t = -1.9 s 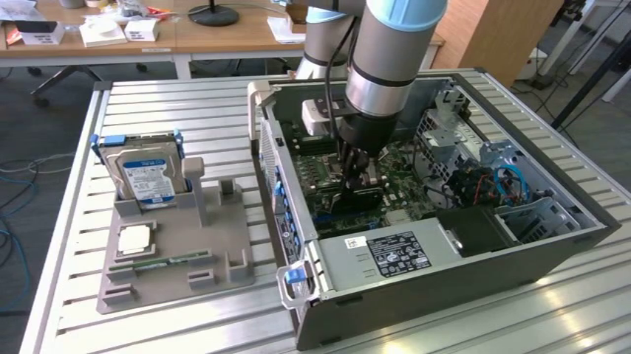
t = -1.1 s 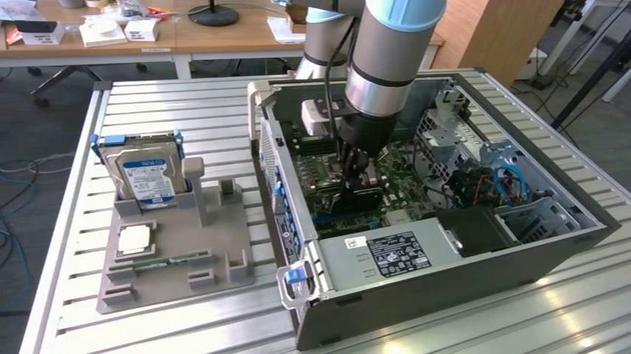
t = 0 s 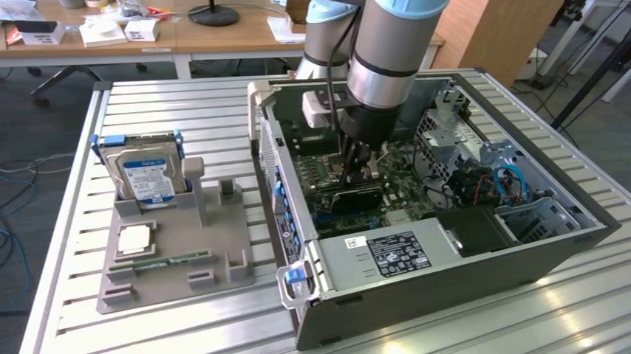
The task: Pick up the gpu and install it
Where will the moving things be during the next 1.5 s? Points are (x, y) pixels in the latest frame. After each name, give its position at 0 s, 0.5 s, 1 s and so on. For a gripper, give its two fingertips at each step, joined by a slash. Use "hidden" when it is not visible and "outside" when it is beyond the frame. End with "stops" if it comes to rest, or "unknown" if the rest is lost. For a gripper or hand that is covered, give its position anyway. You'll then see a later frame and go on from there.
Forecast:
gripper: (346, 187)/(346, 187) (348, 181)/(348, 181) (350, 173)/(350, 173) (352, 164)/(352, 164)

